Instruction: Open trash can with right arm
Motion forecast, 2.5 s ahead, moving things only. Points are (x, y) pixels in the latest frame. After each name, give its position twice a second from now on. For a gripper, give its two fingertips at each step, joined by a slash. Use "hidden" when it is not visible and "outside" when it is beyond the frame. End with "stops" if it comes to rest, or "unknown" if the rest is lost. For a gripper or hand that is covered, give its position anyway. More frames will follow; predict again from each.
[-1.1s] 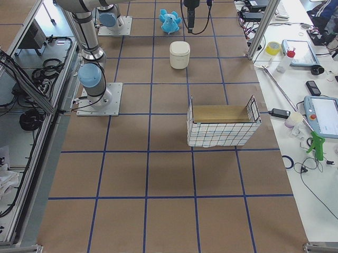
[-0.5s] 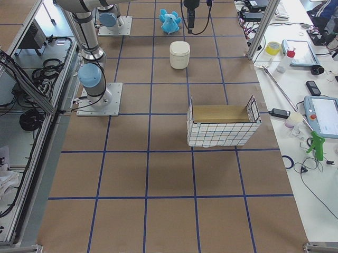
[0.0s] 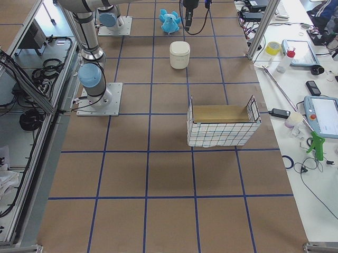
cream trash can lid: (180, 47) (180, 47) (180, 47) (180, 47) (180, 43) (180, 38)
black gripper: (187, 31)/(187, 31) (186, 34)/(186, 34) (181, 42)/(181, 42) (175, 50)/(175, 50) (179, 43)/(179, 43) (182, 37)/(182, 37)

